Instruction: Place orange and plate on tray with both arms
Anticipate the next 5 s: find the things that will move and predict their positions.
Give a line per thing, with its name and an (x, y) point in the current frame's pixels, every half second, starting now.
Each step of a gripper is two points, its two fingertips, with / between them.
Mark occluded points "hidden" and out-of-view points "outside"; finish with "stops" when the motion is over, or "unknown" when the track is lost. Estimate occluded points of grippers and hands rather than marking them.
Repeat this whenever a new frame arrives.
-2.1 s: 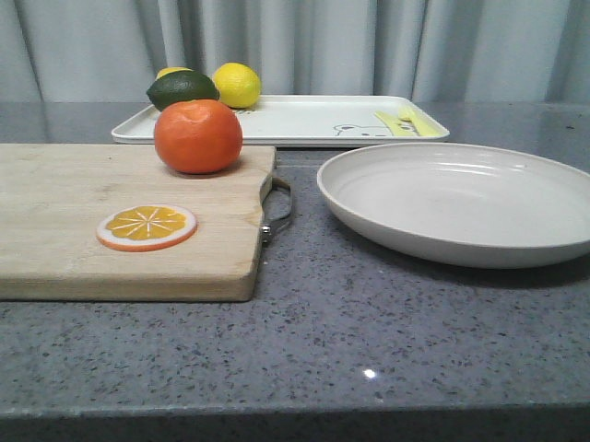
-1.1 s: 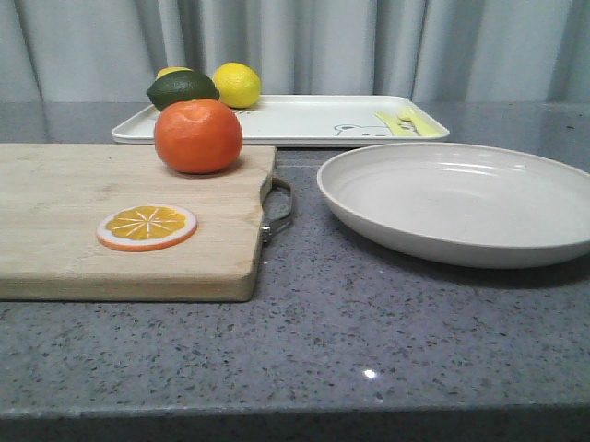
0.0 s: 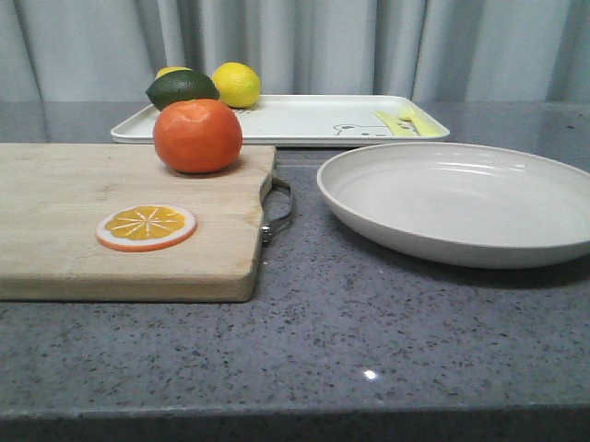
whole orange: (198, 136) (198, 136) (198, 136) (198, 136) (198, 136) (198, 136) (198, 136) (198, 136) (196, 136) (259, 85) (352, 88)
left black gripper: outside outside outside outside (41, 16)/(122, 0) (116, 72)/(198, 55) (155, 110)/(234, 97) (157, 120)/(235, 108) (157, 122)/(233, 116) (221, 68)/(296, 64) (312, 71)/(393, 68)

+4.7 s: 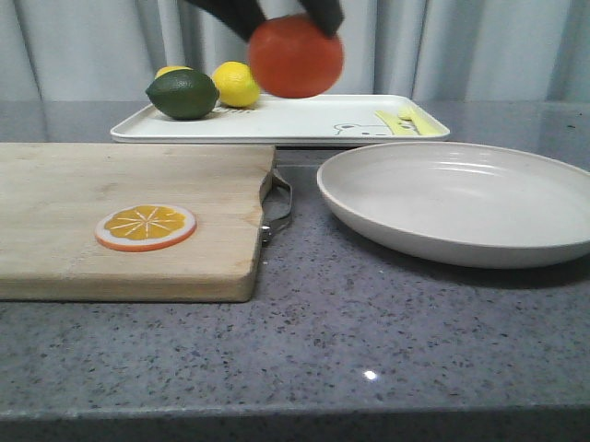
whole orange: (296, 56) (383, 106) (449, 157) (446, 168) (446, 168) (446, 168) (446, 168) (446, 168) (445, 166) (433, 158) (389, 101)
round off-white plate: (466, 203) (466, 203) (466, 203) (466, 203) (466, 203) (466, 203) (466, 203) (466, 203) (464, 201) (450, 189) (402, 126)
left black gripper: (256, 39)/(333, 34) (343, 89)/(427, 88) (411, 131)/(505, 131) (398, 99)/(479, 94) (369, 18)/(444, 17) (238, 15)/(308, 0) (100, 27)/(164, 0) (42, 17)/(101, 0) stops
right black gripper: outside outside outside outside outside outside outside (553, 149)/(588, 155) (541, 187)/(588, 193) (549, 179)/(575, 184) (498, 115)/(512, 120)

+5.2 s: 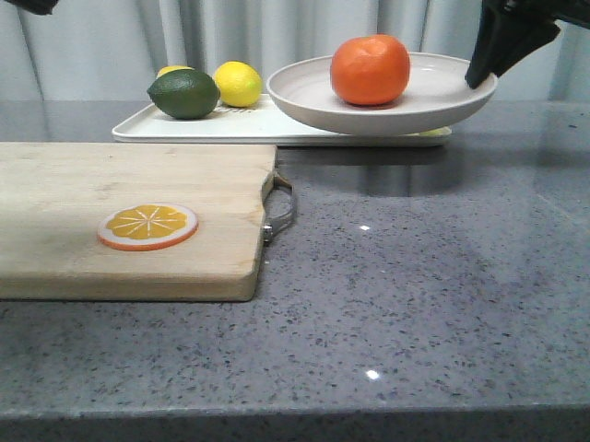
whole orange: (370, 70) (331, 63) (303, 84) (297, 88) (291, 94) stops
round off-white plate: (382, 94) (339, 81) (307, 100) (300, 102) (298, 111) stops
left black gripper: (46, 14)/(105, 0) (49, 13)/(108, 0) (49, 13)/(108, 0) (50, 12)/(109, 0) (51, 11)/(110, 0) (51, 11)/(110, 0) (54, 3)/(113, 0) (52, 19)/(108, 0) outside outside outside
right black gripper: (471, 86)/(482, 89) (415, 79)/(424, 83) (379, 104)/(386, 107) (370, 107)/(378, 110) (365, 108)/(381, 114) (374, 76)/(384, 80) outside outside outside outside outside

